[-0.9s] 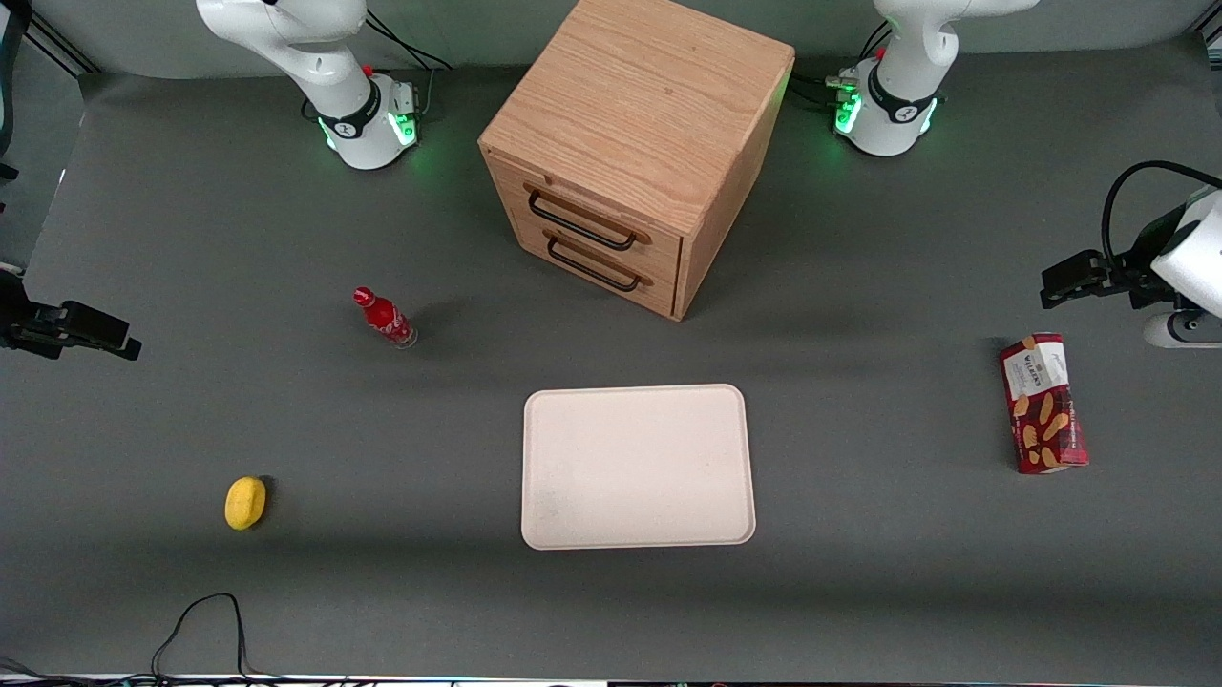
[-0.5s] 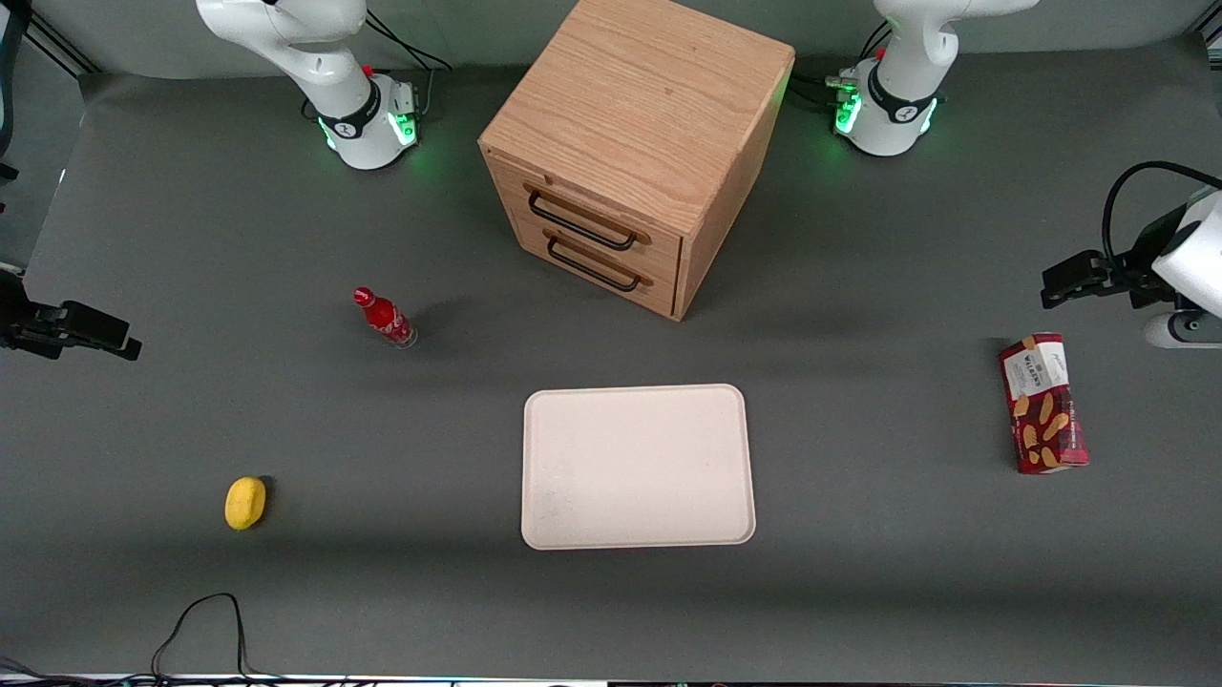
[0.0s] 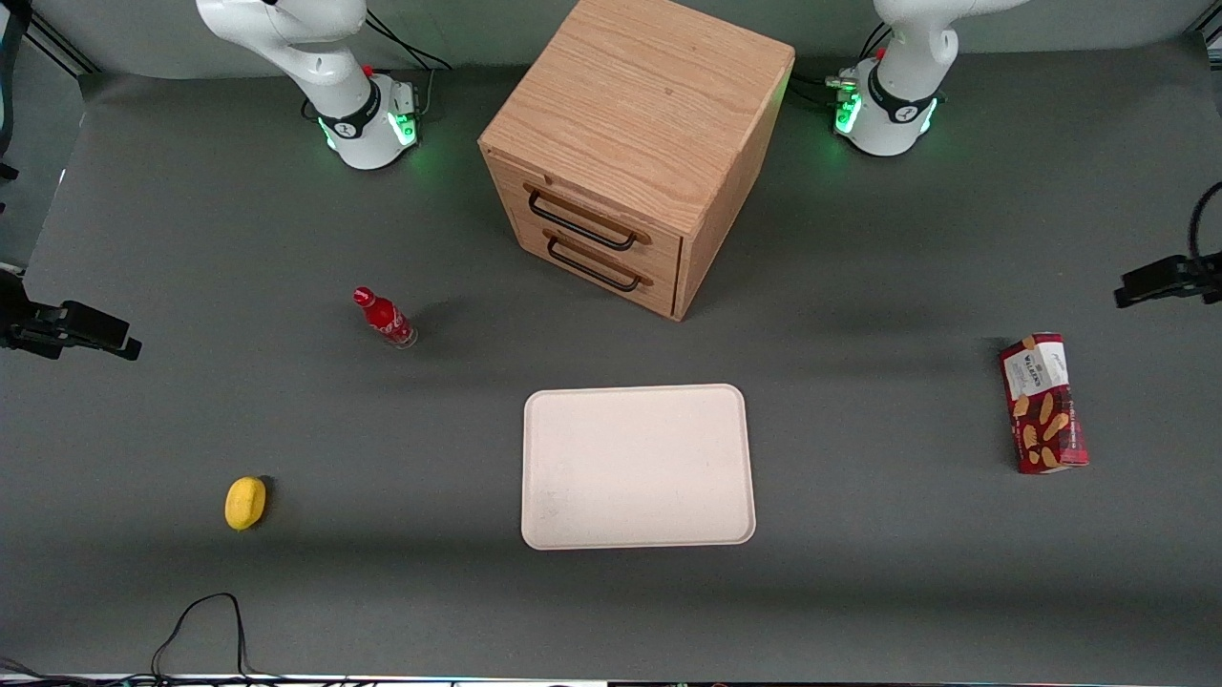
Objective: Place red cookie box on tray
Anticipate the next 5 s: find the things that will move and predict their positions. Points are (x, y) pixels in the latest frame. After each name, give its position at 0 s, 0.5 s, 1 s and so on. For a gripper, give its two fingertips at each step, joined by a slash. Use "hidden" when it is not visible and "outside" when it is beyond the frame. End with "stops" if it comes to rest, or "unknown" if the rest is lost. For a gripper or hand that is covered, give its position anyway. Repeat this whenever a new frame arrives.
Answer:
red cookie box: (1042, 403) (1042, 403) (1042, 403) (1042, 403) (1042, 403) (1042, 403) (1043, 403) (1064, 398) (1140, 365) (1206, 318) (1057, 339)
gripper: (1123, 300)/(1203, 296) (1164, 307)/outside (1093, 346)/(1160, 345) (1044, 374)/(1103, 376) (1026, 378)/(1082, 380) (1022, 387)/(1077, 390) (1041, 393)/(1056, 394) (1057, 393)/(1058, 393) (1163, 348)/(1165, 348) outside (1055, 327)/(1057, 327)

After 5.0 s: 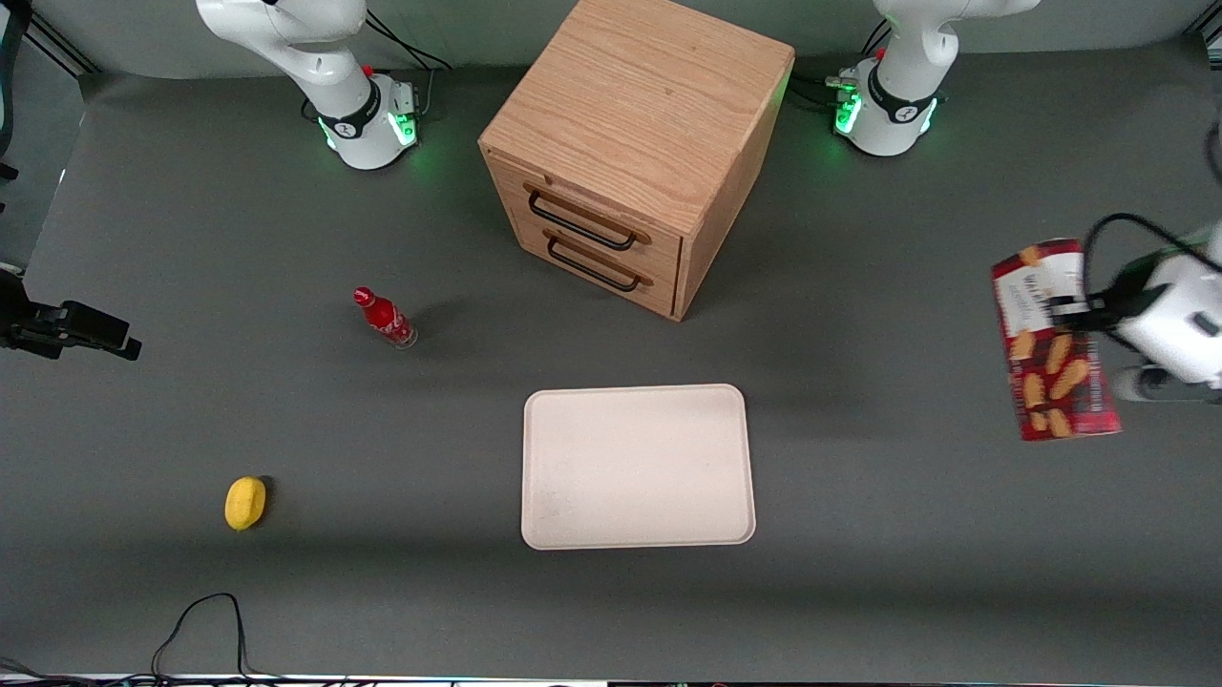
red cookie box: (1054, 340) (889, 355) (800, 360) (748, 376) (738, 407) (729, 437) (724, 454) stops
gripper: (1051, 328)/(1053, 327) (889, 340)/(891, 340) (766, 335)/(768, 335) (731, 374)/(733, 374) (712, 428)/(713, 428) (721, 445)/(722, 445) (715, 447)/(733, 447) (713, 430)/(774, 428) (766, 342)/(842, 335) (903, 311)/(986, 306) (1002, 310)/(1084, 305)

